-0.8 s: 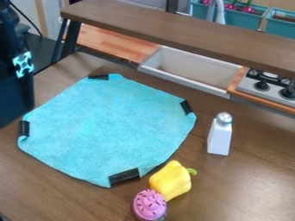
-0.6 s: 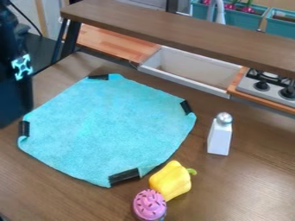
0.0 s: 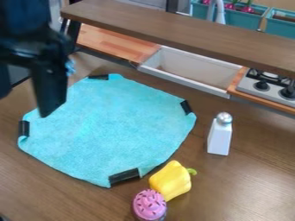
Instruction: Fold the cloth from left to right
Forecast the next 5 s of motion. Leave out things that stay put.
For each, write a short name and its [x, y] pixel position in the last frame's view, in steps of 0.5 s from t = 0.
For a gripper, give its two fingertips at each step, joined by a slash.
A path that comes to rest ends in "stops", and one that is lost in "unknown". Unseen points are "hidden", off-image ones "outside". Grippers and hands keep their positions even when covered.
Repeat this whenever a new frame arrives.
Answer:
turquoise cloth with black taped corners: [107, 129] [107, 129] [107, 129] [107, 129] [107, 129] [107, 129] [104, 129] [96, 130] [101, 129] [109, 127] [117, 121]
black robot gripper: [0, 106]/[44, 116] [0, 102]/[39, 104] [0, 107]/[34, 107] [3, 119]/[36, 118] [2, 130]/[35, 128] [5, 133]/[34, 132] [9, 132]/[28, 131] [12, 118]/[18, 117] [36, 90]/[43, 89] [86, 88]/[93, 87] [127, 87]/[133, 86]

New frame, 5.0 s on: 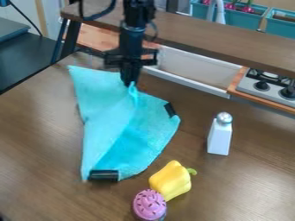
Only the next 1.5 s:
turquoise cloth with black taped corners: [117, 121] [124, 119] [128, 119] [130, 125]
black robot gripper: [127, 87]/[133, 86] [142, 88]/[147, 88] [151, 90]/[160, 90] [153, 93]/[170, 93]

